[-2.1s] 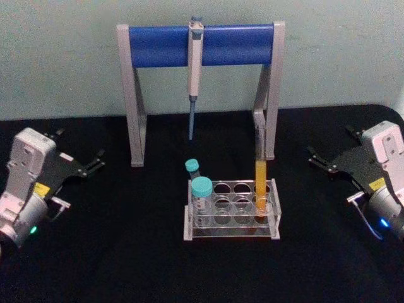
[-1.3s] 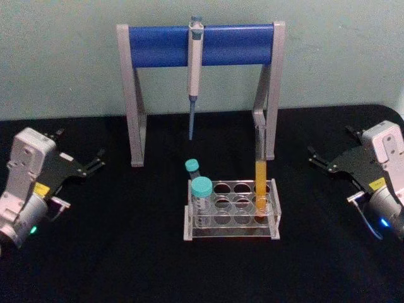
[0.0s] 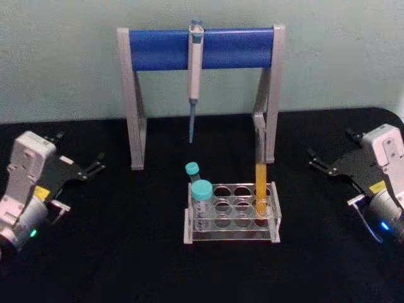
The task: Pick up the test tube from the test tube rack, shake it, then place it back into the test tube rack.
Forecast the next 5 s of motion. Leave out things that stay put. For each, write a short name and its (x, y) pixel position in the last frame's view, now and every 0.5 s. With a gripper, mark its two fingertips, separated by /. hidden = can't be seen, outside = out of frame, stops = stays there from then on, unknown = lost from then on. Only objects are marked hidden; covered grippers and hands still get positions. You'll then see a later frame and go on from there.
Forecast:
robot's right gripper: (314, 152)/(349, 133) (314, 152)/(349, 133) (314, 152)/(349, 133) (312, 153)/(347, 134) (294, 167)/(327, 149) (272, 179)/(302, 161) (250, 179)/(278, 161) (244, 174)/(271, 156) (243, 173)/(271, 156) (246, 171)/(268, 157) (253, 167)/(262, 162)

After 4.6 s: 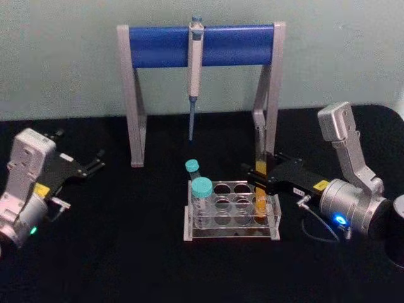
glass test tube with orange liquid: (261, 172) (261, 173) (262, 174) (263, 174) (268, 159) (269, 140) (257, 125) (256, 122) (266, 135) (250, 145) (248, 133)
robot's right gripper: (247, 170)/(266, 158) (254, 167)/(261, 162) (254, 167)/(261, 162) (254, 167)/(261, 163) (259, 160)/(266, 155) (262, 136)/(270, 131) (245, 121)/(253, 115) (246, 117)/(253, 112) (265, 132)/(273, 126) (234, 147)/(241, 141) (240, 125)/(247, 120)

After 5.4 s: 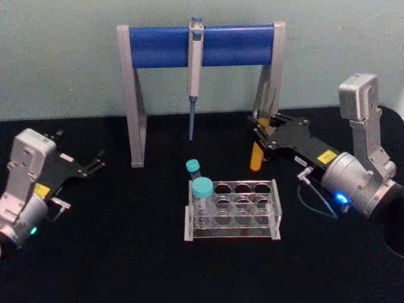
glass test tube with orange liquid: (263, 126) (275, 137) (258, 151) (246, 142) (256, 128) (269, 130) (262, 144) (246, 147) (249, 131) (260, 125) (260, 126)
robot's right gripper: (253, 123)/(261, 118) (266, 131)/(273, 126) (246, 149)/(253, 143) (232, 134)/(239, 128) (248, 123)/(255, 118) (257, 126)/(265, 121) (259, 144)/(267, 138) (230, 147)/(237, 141) (243, 123)/(250, 118) (252, 122)/(260, 117) (251, 122)/(259, 118)

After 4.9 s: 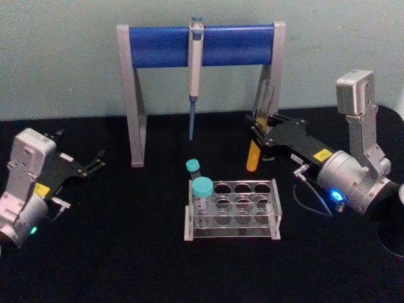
glass test tube with orange liquid: (260, 126) (259, 127) (259, 129) (264, 139) (268, 152) (269, 155) (272, 152) (272, 152) (270, 158) (267, 165) (266, 168)
robot's right gripper: (251, 122)/(259, 118) (250, 123)/(258, 119) (249, 123)/(257, 118) (255, 131)/(263, 126) (258, 147)/(266, 142) (260, 148)/(267, 143) (263, 146)/(270, 141) (263, 148)/(270, 143) (260, 154)/(267, 150) (258, 161)/(265, 156) (257, 165)/(264, 161)

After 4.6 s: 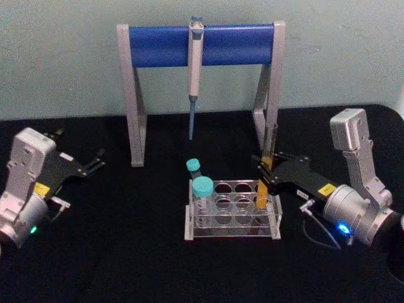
glass test tube with orange liquid: (266, 166) (266, 169) (265, 172) stops
robot's right gripper: (258, 162)/(265, 157) (257, 166)/(264, 162) (257, 168)/(264, 164) (254, 169)/(265, 162) (247, 173)/(272, 157) (246, 175)/(276, 157) (263, 181)/(293, 163) (294, 174)/(329, 157) (297, 184)/(332, 170) (292, 192)/(326, 178) (292, 192)/(326, 177)

